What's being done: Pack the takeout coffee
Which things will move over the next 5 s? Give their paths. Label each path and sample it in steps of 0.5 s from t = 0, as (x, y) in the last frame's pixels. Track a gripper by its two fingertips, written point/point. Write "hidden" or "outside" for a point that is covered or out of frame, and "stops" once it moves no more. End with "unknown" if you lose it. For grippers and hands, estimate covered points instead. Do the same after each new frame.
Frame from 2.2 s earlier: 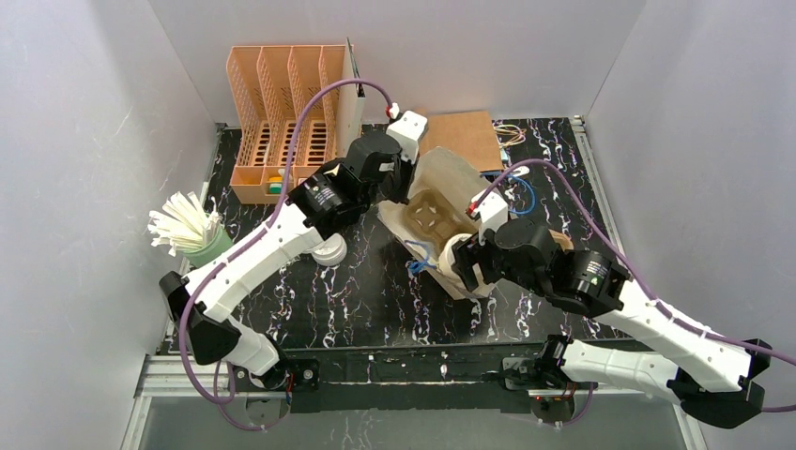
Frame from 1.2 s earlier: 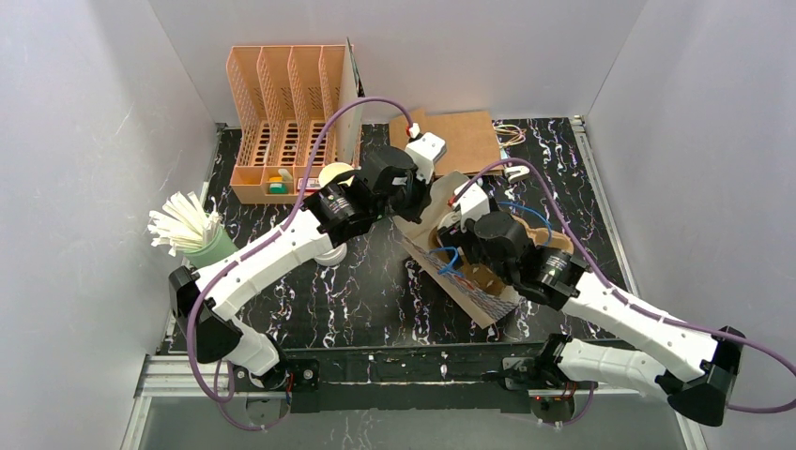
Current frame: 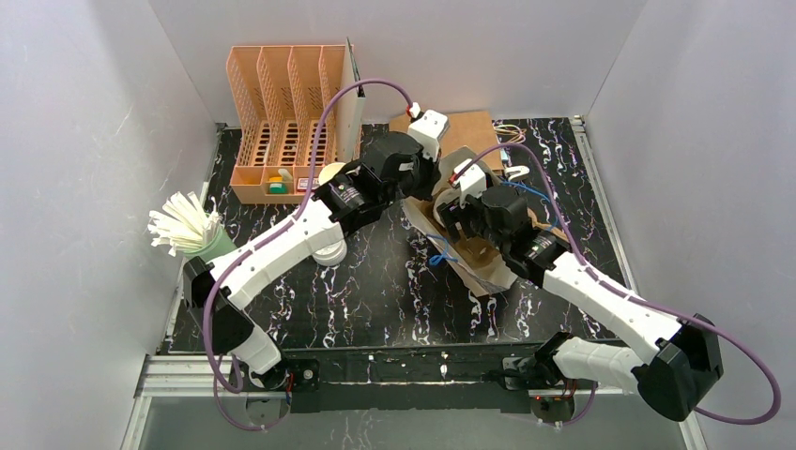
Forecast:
checkered paper bag: (466, 224) (469, 224) (470, 224) (466, 225) (460, 223) (456, 218) (456, 214) (456, 212) (457, 210) (460, 211) (463, 213)
brown pulp cup carrier: (468, 242) (469, 236) (469, 234) (465, 232) (460, 229) (456, 226) (456, 223) (459, 222) (461, 220) (464, 220) (468, 222)
robot's left gripper: (438, 173)/(440, 174) (441, 168)/(443, 169) (437, 168)/(438, 168) (427, 175)/(429, 175) (411, 176)/(412, 177) (400, 171)/(402, 171) (406, 169)/(407, 169) (407, 168)/(409, 168) (412, 166)/(414, 166) (420, 160)/(422, 160) (424, 168)/(426, 168)
robot's right gripper: (443, 216)/(470, 197) (446, 209)/(472, 191) (448, 217)/(473, 197) (441, 224)/(465, 205) (430, 223)/(452, 205) (428, 222)/(450, 204) (424, 215)/(446, 198) (425, 218)/(452, 199) (433, 202)/(463, 182) (457, 215)/(472, 208) (433, 207)/(460, 194)

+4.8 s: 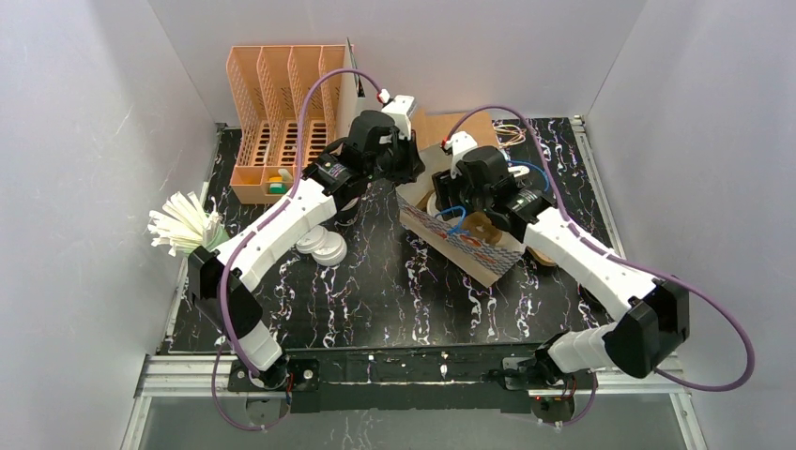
robot's left gripper: (423, 167)/(424, 167) (424, 172)/(426, 172) (423, 175)/(424, 175) (421, 175)/(423, 175) (418, 173)/(420, 173) (418, 172)/(419, 172) (418, 164)/(419, 164) (400, 144)/(424, 146) (363, 119)/(400, 117) (299, 158)/(320, 150) (289, 191)/(300, 181)
robot's right gripper: (437, 204)/(458, 194) (430, 211)/(461, 195) (431, 214)/(459, 199) (432, 213)/(456, 200) (429, 210)/(450, 198) (429, 207)/(459, 191) (435, 181)/(468, 161) (439, 160)/(475, 139) (439, 139)/(475, 118) (357, 156)/(372, 145) (333, 180)/(342, 176)

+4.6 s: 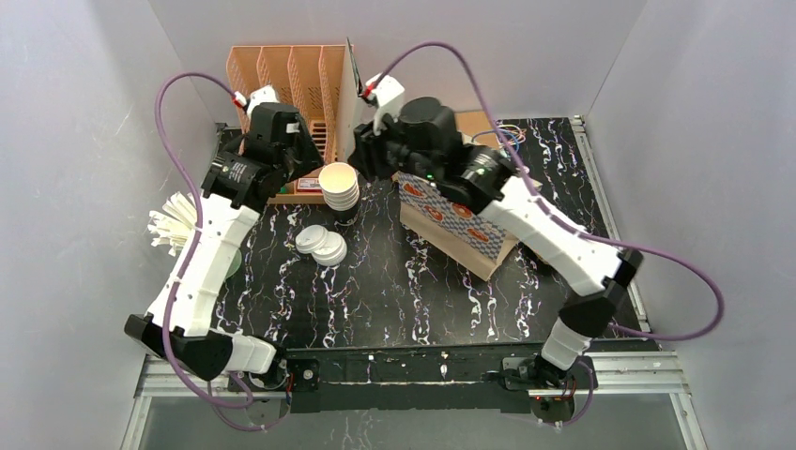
stack of paper cups: (341, 194) (341, 194) (341, 194) (341, 194) (342, 194) (342, 194) (344, 194) (345, 195) (345, 196) (347, 199) (355, 221)
white paper cup: (338, 184) (338, 184) (338, 184) (338, 184) (340, 184) (341, 184) (342, 184) (342, 185) (342, 186) (344, 188) (351, 203)
robot's left gripper: (295, 164)/(315, 155) (289, 191)/(299, 183) (296, 201)/(303, 189) (305, 204)/(310, 191) (308, 202)/(314, 189) (316, 200)/(321, 184) (321, 202)/(326, 189) (321, 207)/(326, 192) (319, 204)/(325, 186) (321, 202)/(327, 185) (324, 207)/(331, 190)
robot's right gripper: (350, 158)/(364, 148) (332, 184)/(340, 179) (329, 195)/(335, 189) (326, 193)/(332, 188) (329, 188)/(331, 186) stops

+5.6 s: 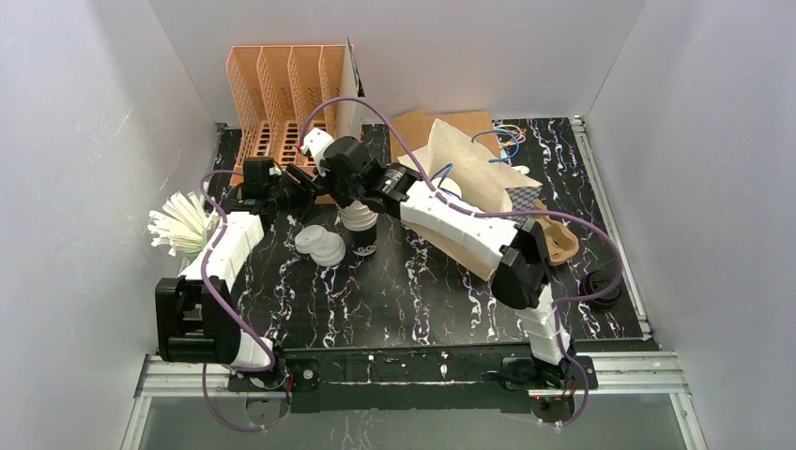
stack of paper cups: (359, 226) (361, 230) (361, 230) (361, 230) (361, 230) (361, 230) (361, 230) (362, 230) (363, 222) (359, 209) (355, 203)
white paper cup: (356, 209) (357, 214) (371, 207) (393, 248) (402, 273) (400, 277) stops
robot's left gripper: (326, 207)/(334, 190) (330, 210)/(339, 194) (324, 222)/(339, 204) (319, 221)/(336, 204) (321, 219)/(343, 203) (330, 217)/(357, 206) (332, 215)/(357, 207) (343, 224)/(358, 221) (339, 220)/(346, 219) (341, 200)/(345, 199) (325, 194)/(351, 191)
robot's right gripper: (332, 190)/(332, 190) (335, 198)/(335, 197) (350, 186)/(350, 186) (389, 245)/(389, 245) (388, 284)/(388, 284) (383, 287)/(387, 280) (384, 291)/(394, 274) (390, 281)/(405, 260) (393, 275)/(409, 252) (397, 269)/(413, 247) (395, 268)/(413, 243)

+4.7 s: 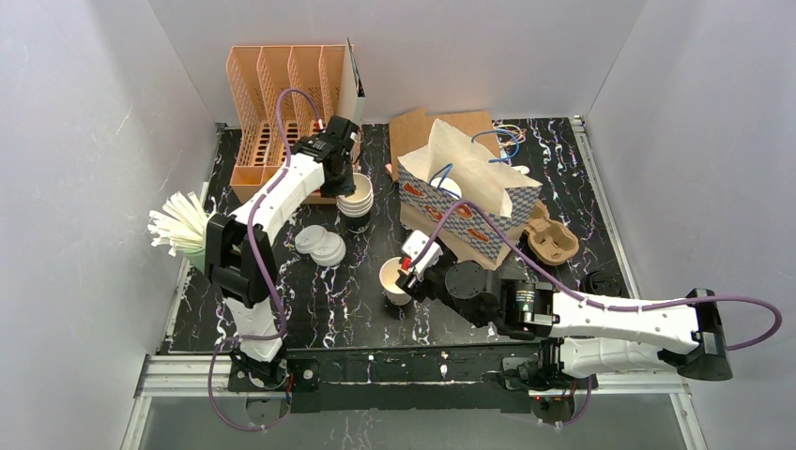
white paper cup: (398, 281) (398, 281) (398, 281) (398, 281) (398, 281) (397, 281) (393, 280) (384, 278) stops
robot's left gripper: (334, 196)/(344, 195) (317, 193)/(349, 189) (290, 213)/(326, 201) (322, 251)/(359, 246) (361, 260)/(389, 262) (378, 272)/(393, 274) (370, 269)/(372, 270) (361, 268)/(364, 268) (346, 255)/(375, 254) (279, 254)/(314, 233) (286, 243)/(298, 225)
robot's right gripper: (399, 268)/(416, 246) (389, 269)/(408, 242) (388, 265)/(413, 234) (432, 273)/(470, 260) (437, 280)/(476, 273) (427, 276)/(463, 266) (427, 274)/(463, 264) (425, 274)/(462, 262) (425, 272)/(461, 260) (421, 273)/(456, 259) (419, 272)/(454, 257)

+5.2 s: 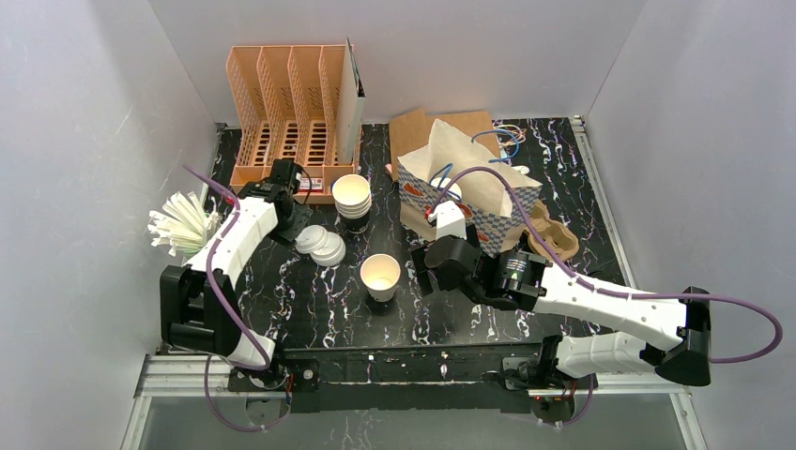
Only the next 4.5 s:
white plastic lid: (312, 239) (312, 239) (314, 240) (316, 240) (314, 236) (309, 235) (340, 246) (369, 258) (384, 263) (380, 268)
robot's left gripper: (293, 242)/(302, 227) (297, 247)/(303, 236) (301, 250)/(304, 243) (302, 250)/(307, 241) (299, 241)/(301, 237) (290, 244)/(292, 240) (308, 255)/(312, 253) (357, 253)/(361, 252) (368, 258)/(372, 258) (362, 263)/(366, 264)
robot's right gripper: (420, 271)/(455, 256) (422, 270)/(457, 254) (422, 269)/(457, 253) (422, 269)/(457, 253) (422, 269)/(457, 253) (415, 266)/(448, 247) (388, 244)/(419, 229) (389, 246)/(420, 238) (399, 259)/(422, 253) (396, 260)/(415, 255)

